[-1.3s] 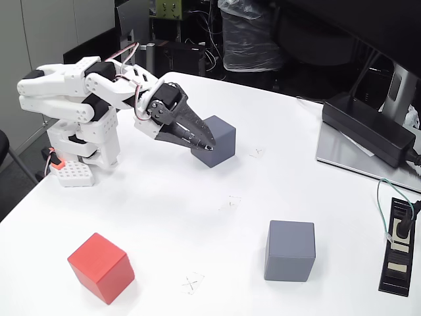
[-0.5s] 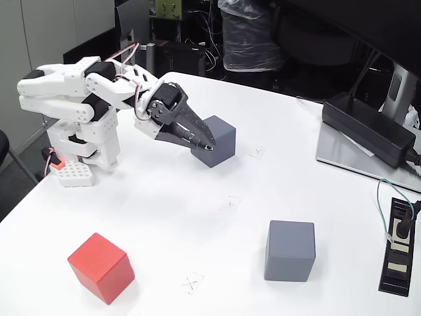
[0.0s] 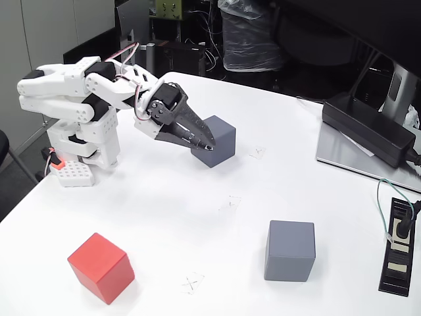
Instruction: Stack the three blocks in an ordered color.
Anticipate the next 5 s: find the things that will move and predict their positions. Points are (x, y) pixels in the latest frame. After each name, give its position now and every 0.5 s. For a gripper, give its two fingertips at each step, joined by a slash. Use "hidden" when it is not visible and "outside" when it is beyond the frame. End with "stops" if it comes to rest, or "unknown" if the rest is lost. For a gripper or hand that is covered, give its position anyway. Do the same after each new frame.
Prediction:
gripper: (214, 149)/(215, 147) (214, 149)/(216, 147) (218, 125)/(219, 122) (207, 93)/(215, 78) (198, 85)/(215, 53) (211, 102)/(236, 78) (192, 109)/(217, 92) (187, 121)/(208, 105) (193, 124)/(221, 103) (194, 142)/(223, 125) (204, 140)/(232, 123)

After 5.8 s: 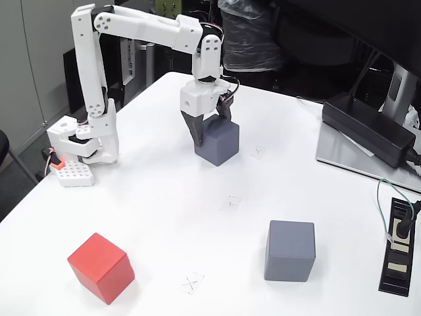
gray cube: (216, 139) (223, 139) (238, 132) (213, 160) (143, 183) (98, 198) (87, 212) (88, 231) (88, 239) stops
gripper: (201, 146)/(224, 132) (207, 143)/(230, 131) (217, 136)/(251, 125) (189, 167)/(229, 152) (117, 189)/(164, 170) (59, 208)/(103, 189) (64, 233)/(104, 213) (63, 248)/(103, 230) (63, 245)/(118, 220) (56, 245)/(116, 221) (77, 228)/(146, 202)

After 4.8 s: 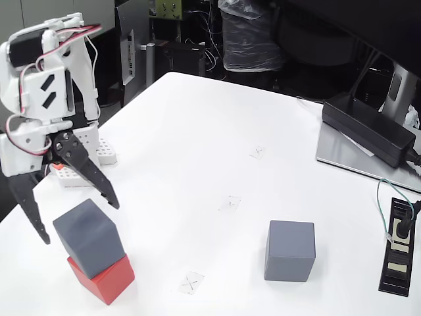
gray cube: (290, 251) (290, 251) (290, 251) (290, 251) (288, 251) (286, 251) (282, 248) (273, 235) (269, 211) (213, 175) (101, 115)
gripper: (50, 240)/(116, 218) (161, 193)/(225, 159) (222, 211)/(291, 183) (247, 204)/(313, 191) (264, 224)/(326, 218) (260, 234)/(319, 231) (254, 247)/(316, 248) (257, 257)/(300, 257) (246, 217)/(293, 214) (179, 188)/(241, 170) (47, 129)/(113, 109)

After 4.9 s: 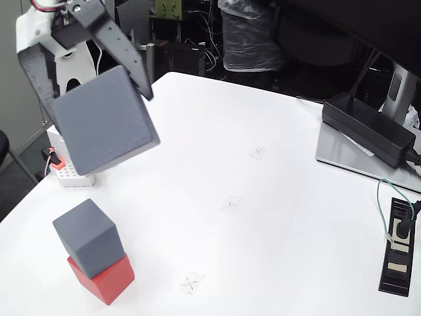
gray cube: (106, 120) (79, 95) (66, 115) (62, 166) (64, 198) (70, 210) (71, 209) (71, 210) (75, 214) (77, 217) (77, 217)
gripper: (70, 132)/(139, 106) (40, 98)/(93, 87) (42, 124)/(96, 114) (32, 171)/(86, 164) (37, 205)/(89, 199) (41, 209)/(94, 204) (41, 209)/(94, 204) (41, 210)/(94, 204) (43, 212)/(104, 209) (45, 215)/(113, 212) (32, 181)/(104, 180)

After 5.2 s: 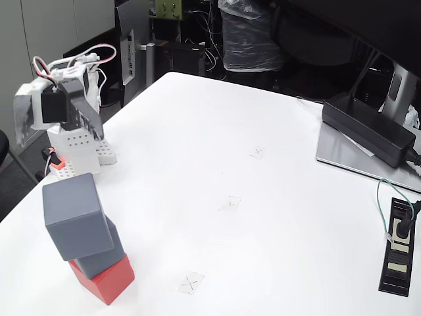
gripper: (20, 140)/(95, 139) (103, 66)/(164, 19) (177, 104)/(177, 103) (209, 141)/(210, 140) (218, 135)/(218, 134) stops

